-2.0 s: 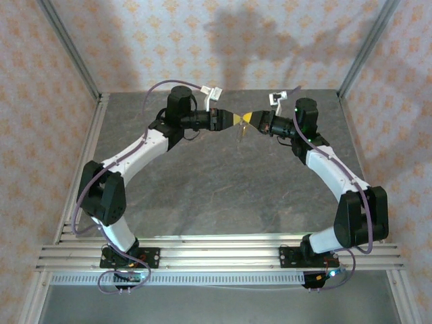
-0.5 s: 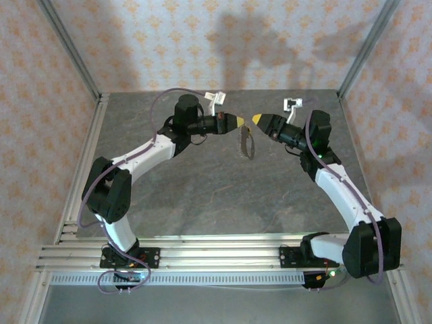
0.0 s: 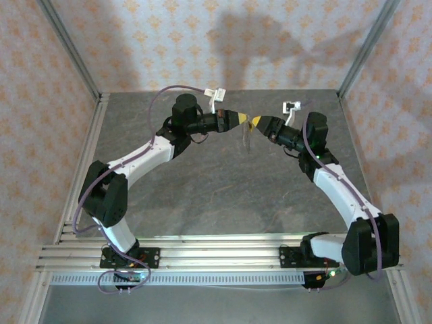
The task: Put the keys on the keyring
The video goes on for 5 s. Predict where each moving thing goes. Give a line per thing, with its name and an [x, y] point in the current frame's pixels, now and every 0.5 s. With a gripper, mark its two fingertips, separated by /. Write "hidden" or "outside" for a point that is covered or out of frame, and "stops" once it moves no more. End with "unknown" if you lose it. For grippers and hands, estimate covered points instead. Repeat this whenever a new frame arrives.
metal keyring holder plate: [246, 136] [243, 132] [238, 130] [234, 130] [232, 132] [230, 134] [230, 133] [232, 133] [240, 135] stops
key with yellow tag: [249, 128] [248, 130] [243, 132] [239, 135] [236, 138] [234, 139] [233, 139] [236, 136] [243, 128] stops
robot's left gripper: [245, 117]/[245, 117] [246, 118]/[246, 118] [244, 117]/[244, 117] [242, 117]/[242, 117] [238, 124]/[238, 124] [236, 124]/[236, 124] [236, 122]/[236, 122] [239, 118]/[239, 118] [243, 112]/[243, 112] stops
robot's right gripper: [254, 120]/[257, 123] [249, 123]/[251, 124] [249, 124]/[249, 124] [242, 126]/[243, 126] [240, 132]/[240, 132] [236, 133]/[236, 133] [234, 131]/[235, 131] [237, 127]/[241, 129] [253, 111]/[261, 113] [258, 108]/[261, 111] [254, 108]/[256, 110]

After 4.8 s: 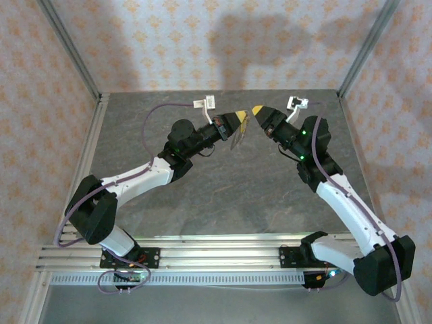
metal keyring holder plate: [239, 134] [240, 134] [240, 134] [239, 134] [239, 133] [238, 132] [239, 131] [234, 134] [228, 139] stops
key with yellow tag: [243, 127] [243, 127] [243, 127] [243, 127] [242, 126] [241, 124] [244, 123] [243, 127] [238, 132] [234, 135] [233, 135]
robot's left gripper: [244, 113]/[244, 113] [243, 113]/[243, 113] [243, 112]/[243, 112] [243, 112]/[243, 112] [241, 111]/[241, 111] [240, 109]/[240, 109] [238, 110]/[240, 110] [221, 107]/[227, 105] [224, 108]/[227, 108] [224, 116]/[226, 117] [226, 119]/[228, 120]
robot's right gripper: [254, 109]/[257, 112] [249, 110]/[250, 112] [247, 113]/[248, 115] [247, 114]/[247, 114] [245, 112]/[246, 113] [244, 110]/[244, 110] [245, 110]/[245, 110] [244, 113]/[244, 114] [236, 121]/[236, 121] [234, 123]/[234, 123] [234, 123]/[234, 123]

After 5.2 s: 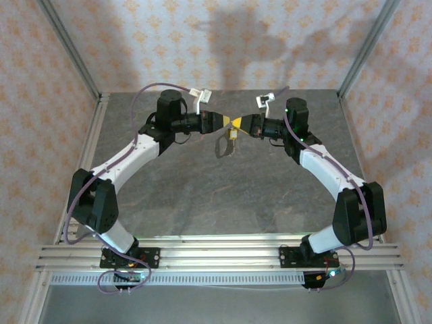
metal keyring holder plate: [225, 143] [224, 142] [230, 139] [238, 139] [238, 136] [235, 136] [230, 134] [225, 133] [236, 136] [245, 137] [243, 135]
key with yellow tag: [233, 136] [234, 135] [234, 130] [236, 128] [239, 129] [242, 129] [235, 131] [230, 131] [237, 130] [242, 129] [243, 127]
robot's left gripper: [227, 120]/[229, 120] [232, 121]/[232, 121] [231, 120]/[231, 120] [234, 115]/[234, 115] [236, 116]/[236, 116] [238, 115]/[238, 115] [237, 115]/[237, 115] [235, 114]/[235, 114] [234, 113]/[234, 113] [237, 113]/[237, 113] [236, 109]/[236, 109]
robot's right gripper: [234, 123]/[234, 123] [234, 123]/[234, 123] [246, 116]/[248, 119] [254, 119]/[257, 121] [243, 121]/[248, 122] [243, 122]/[245, 122] [240, 124]/[240, 124] [235, 125]/[235, 125] [231, 125]/[235, 126] [264, 108]/[268, 110] [258, 106]/[261, 107]

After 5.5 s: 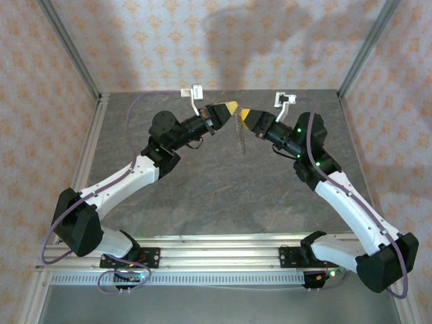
metal keyring holder plate: [240, 133] [241, 132] [242, 131] [232, 149] [215, 175] [203, 185] [202, 187] [205, 184] [219, 171] [233, 160] [233, 160]
key with yellow tag: [244, 124] hidden hidden hidden [207, 185] [182, 201] [182, 201] [185, 199] [201, 188] [219, 176] [219, 176]
robot's left gripper: [235, 103]/[235, 103] [236, 103]/[236, 103] [235, 102]/[235, 102] [235, 102]/[235, 102] [236, 115]/[236, 115] [215, 132]/[220, 131] [182, 157]/[196, 150] [170, 162]/[186, 154] [175, 163]/[192, 156] [183, 166]/[200, 159] [173, 157]/[189, 148]
robot's right gripper: [242, 112]/[244, 112] [249, 105]/[252, 106] [243, 103]/[245, 104] [240, 103]/[242, 104] [233, 133]/[233, 133] [237, 153]/[242, 156] [216, 177]/[224, 179] [201, 184]/[208, 186] [225, 156]/[229, 159] [228, 148]/[233, 151] [204, 167]/[210, 168]

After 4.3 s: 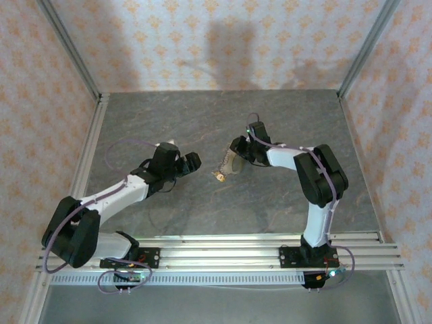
key with yellow tag: [219, 176] [219, 176] [219, 177] hidden hidden hidden hidden hidden hidden hidden [233, 180]
robot's left gripper: [181, 167]/[197, 159] [179, 163]/[196, 155] [171, 157]/[188, 148] [173, 158]/[189, 150] [175, 157]/[191, 148] [181, 159]/[197, 151] [188, 159]/[203, 151] [191, 159]/[206, 151] [192, 158]/[207, 150] [195, 159]/[210, 151] [198, 162]/[213, 155]
robot's right gripper: [232, 146]/[236, 149] [209, 163]/[214, 165] [207, 167]/[213, 168] [211, 178]/[216, 178] [230, 189]/[235, 190] [244, 184]/[254, 185] [234, 185]/[243, 185] [233, 186]/[241, 185] [235, 186]/[239, 185] [237, 184]/[238, 184] [239, 183]/[248, 182]

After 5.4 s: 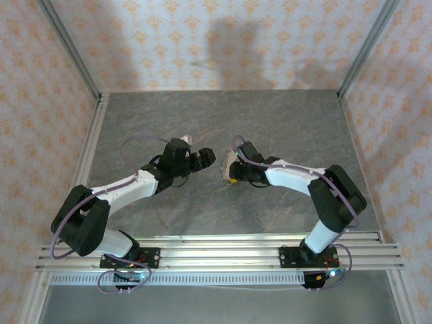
metal keyring holder plate: [233, 165] [234, 166] [235, 166] [236, 167] [236, 167] [237, 166] [239, 164] [244, 162] [248, 156] [247, 153] [251, 158]
key with yellow tag: [232, 181] [231, 185] [230, 189] [229, 191] hidden hidden hidden hidden [249, 148] [248, 140] [248, 137]
robot's left gripper: [198, 162]/[213, 155] [198, 162]/[213, 155] [199, 161]/[214, 154] [199, 160]/[214, 153] [199, 160]/[214, 152] [199, 160]/[214, 152] [200, 159]/[215, 152] [204, 160]/[219, 153] [212, 153]/[226, 144] [218, 150]/[230, 139] [215, 146]/[228, 135]
robot's right gripper: [234, 172]/[242, 172] [230, 177]/[236, 178] [234, 188]/[239, 189] [228, 185]/[237, 186] [228, 189]/[236, 189] [234, 189]/[235, 189] [248, 179]/[248, 179] [254, 167]/[254, 167] [251, 147]/[251, 147] [250, 140]/[250, 140] [253, 136]/[253, 136]

